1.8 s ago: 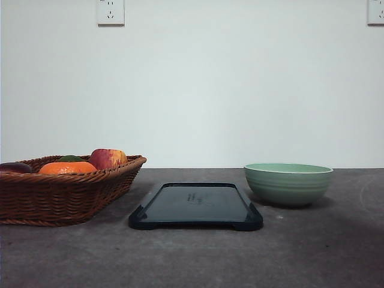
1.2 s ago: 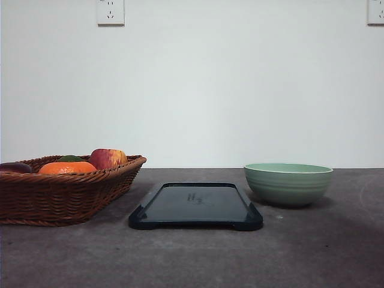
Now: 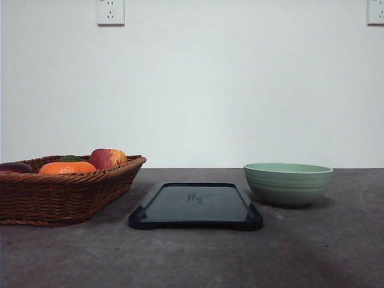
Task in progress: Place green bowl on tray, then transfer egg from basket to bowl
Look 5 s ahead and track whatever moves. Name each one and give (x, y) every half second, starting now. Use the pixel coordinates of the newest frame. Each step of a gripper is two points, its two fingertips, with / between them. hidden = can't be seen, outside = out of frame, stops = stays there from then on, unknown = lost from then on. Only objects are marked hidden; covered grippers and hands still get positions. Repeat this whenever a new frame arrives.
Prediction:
green bowl: (288, 184) (288, 184) (288, 184) (288, 184) (288, 184) (288, 184) (276, 175) (245, 154) (215, 132) (197, 141) (197, 180)
robot's left gripper: outside outside (26, 58)/(30, 56) (20, 59)/(41, 48) (21, 57)/(41, 47) (21, 57)/(41, 47) (18, 61)/(38, 51) stops
robot's right gripper: outside (362, 52)/(362, 52) (328, 78)/(337, 82) (328, 77)/(352, 89) (332, 97)/(357, 103) (315, 151)/(337, 155) (319, 181)/(322, 182) (327, 155)/(327, 155) (259, 105)/(259, 105) (227, 147)/(227, 147) (226, 177)/(228, 177)

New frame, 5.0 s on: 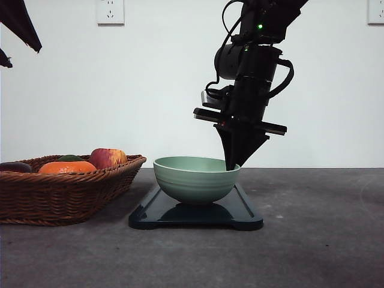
robot's left gripper: (17, 61)/(38, 51) (17, 61)/(38, 51) (17, 62)/(37, 52) (15, 67)/(36, 56) (35, 105)/(64, 92) (57, 142)/(86, 134) (63, 173)/(91, 168) (62, 179)/(90, 175) (59, 187)/(88, 183) (64, 190)/(81, 188) (67, 190)/(78, 188)
robot's right gripper: (226, 177)/(228, 177) (230, 170)/(242, 171) (218, 103)/(229, 106) (298, 142)/(311, 144) (334, 106)/(348, 111) (335, 96)/(350, 102) (332, 91)/(346, 98) stops

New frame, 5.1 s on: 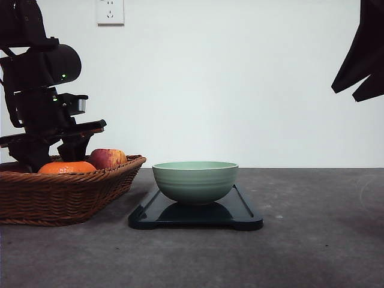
brown egg: hidden (61, 119) (128, 62) (175, 65) (187, 127) (194, 161) hidden hidden hidden hidden hidden
robot's left gripper: (66, 190)/(77, 188) (64, 129)/(74, 126) (135, 67)/(143, 60) (181, 72)/(190, 67) (196, 138)/(205, 135) (199, 171)/(209, 169) (199, 177)/(209, 176) (201, 176)/(210, 175) (196, 184)/(214, 181) (194, 173)/(212, 169) (181, 108)/(200, 100)
robot's right gripper: (331, 91)/(346, 98) (331, 91)/(346, 98) (331, 91)/(346, 97) (331, 91)/(346, 97) (334, 94)/(348, 101) (339, 101)/(354, 107) (341, 103)/(355, 109) (341, 103)/(356, 109) (341, 103)/(356, 109) (343, 106)/(358, 112) (344, 106)/(359, 112)

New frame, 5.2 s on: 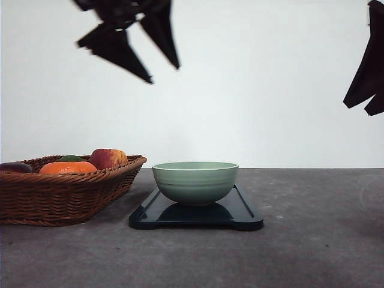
robot's left gripper: (161, 79)/(180, 70) (64, 84)/(85, 72) (12, 98)/(35, 84) (21, 90)/(21, 90) (13, 80)/(13, 80) outside outside stops
robot's right gripper: (344, 106)/(358, 112) (334, 95)/(348, 100) (324, 84)/(337, 89) (330, 86)/(331, 86) (328, 83)/(329, 83) (328, 83)/(329, 83) (328, 83)/(329, 83) (328, 83)/(329, 83) (380, 88)/(381, 88) outside outside

